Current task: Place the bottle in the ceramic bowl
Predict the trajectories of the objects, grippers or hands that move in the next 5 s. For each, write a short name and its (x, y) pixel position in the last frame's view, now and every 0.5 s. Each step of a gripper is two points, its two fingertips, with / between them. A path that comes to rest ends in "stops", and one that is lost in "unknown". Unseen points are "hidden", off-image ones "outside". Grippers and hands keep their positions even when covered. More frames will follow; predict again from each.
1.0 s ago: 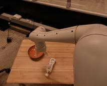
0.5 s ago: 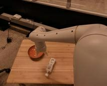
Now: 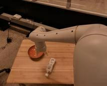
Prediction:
small bottle with white label and cap: (50, 67) (50, 67) (50, 67) (50, 67) (50, 67) (50, 67) (50, 67) (50, 67) (50, 67) (49, 62) (44, 55)
robot's right gripper: (38, 57)/(48, 56) (38, 57)/(48, 56) (38, 57)/(48, 56) (41, 59)/(51, 59) (43, 61)/(53, 62) (47, 61)/(56, 62) (48, 62)/(57, 63) (48, 63)/(57, 64) (50, 63)/(54, 63) (52, 58)/(52, 58) (46, 52)/(47, 52)

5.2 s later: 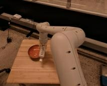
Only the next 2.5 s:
small bottle with white label and cap: (42, 52) (39, 49) (37, 49) (36, 51) (36, 52) (36, 52)
robot's right gripper: (44, 49)/(44, 49) (39, 46)/(41, 46) (33, 47)/(42, 46) stops

